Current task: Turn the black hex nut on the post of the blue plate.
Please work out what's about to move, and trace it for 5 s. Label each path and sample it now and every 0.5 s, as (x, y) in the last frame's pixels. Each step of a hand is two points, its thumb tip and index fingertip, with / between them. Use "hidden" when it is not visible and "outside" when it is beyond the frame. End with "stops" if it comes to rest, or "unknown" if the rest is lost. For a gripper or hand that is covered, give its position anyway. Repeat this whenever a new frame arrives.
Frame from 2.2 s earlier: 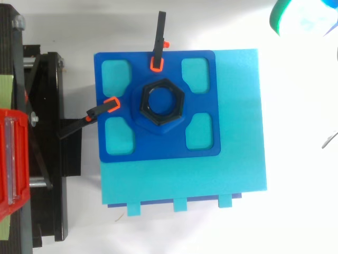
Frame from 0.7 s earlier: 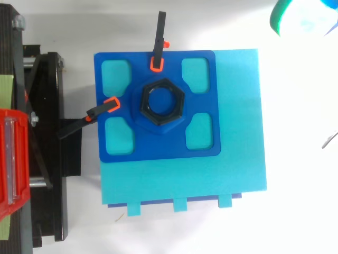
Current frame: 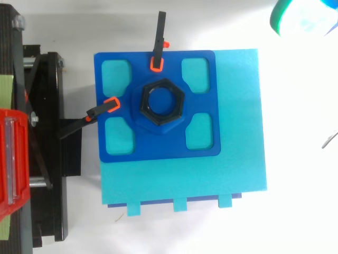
five-fingered robot hand: (337, 82)/(298, 34) (337, 83)/(298, 35) (337, 83)/(299, 35) (337, 96)/(281, 46) (261, 133)/(206, 84) (224, 168)/(157, 99) (206, 173)/(135, 108) (177, 188)/(118, 120) (162, 196)/(112, 121) (163, 185)/(115, 113) (166, 176)/(120, 108)

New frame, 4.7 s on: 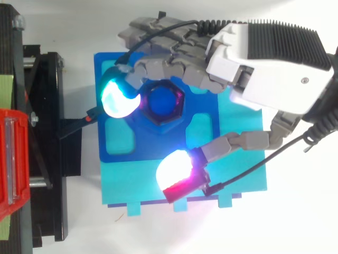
five-fingered robot hand: (163, 180)/(116, 110) (168, 174)/(122, 107) (172, 171)/(127, 106) (169, 168)/(125, 102) (167, 163)/(124, 97) (167, 156)/(127, 92) (166, 155)/(128, 90) (166, 155)/(128, 90) (166, 157)/(127, 92) (157, 163)/(120, 99) (151, 169)/(116, 106)

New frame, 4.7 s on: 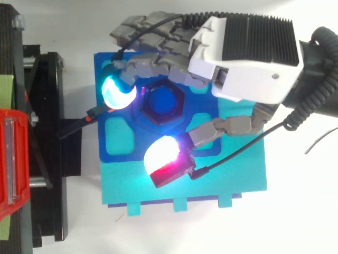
five-fingered robot hand: (151, 165)/(116, 102) (151, 172)/(116, 108) (153, 177)/(117, 113) (158, 176)/(124, 114) (163, 167)/(128, 109) (168, 156)/(130, 99) (173, 148)/(134, 93) (179, 140)/(137, 87) (182, 146)/(138, 89) (189, 146)/(142, 87) (191, 146)/(143, 86)

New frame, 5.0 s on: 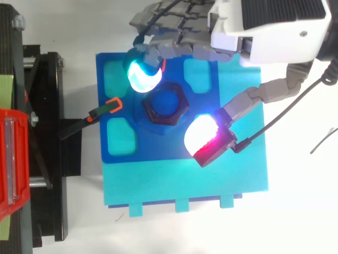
five-fingered robot hand: (191, 146)/(143, 86) (203, 148)/(158, 87) (216, 149)/(173, 88) (221, 154)/(178, 87) (188, 166)/(145, 91) (156, 183)/(119, 116) (151, 186)/(115, 121) (151, 185)/(116, 123) (152, 180)/(117, 119) (155, 178)/(121, 118) (161, 170)/(125, 113)

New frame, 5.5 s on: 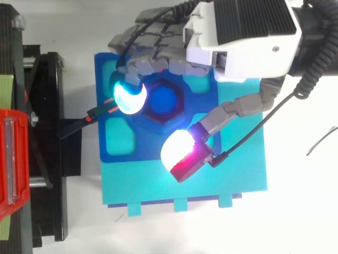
five-fingered robot hand: (167, 161)/(129, 107) (176, 150)/(133, 97) (182, 139)/(137, 88) (185, 136)/(139, 86) (195, 142)/(143, 87) (209, 143)/(154, 86) (223, 145)/(165, 85) (237, 146)/(184, 86) (225, 150)/(172, 81) (187, 170)/(136, 99) (161, 183)/(110, 116)

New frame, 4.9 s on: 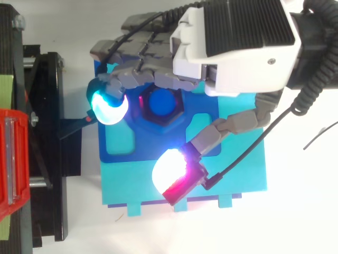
five-fingered robot hand: (160, 184)/(108, 117) (168, 176)/(117, 113) (166, 172)/(124, 112) (173, 163)/(128, 107) (180, 154)/(131, 101) (184, 147)/(133, 94) (185, 147)/(132, 92) (177, 162)/(125, 101) (169, 178)/(121, 116) (167, 181)/(122, 120) (170, 176)/(124, 116)

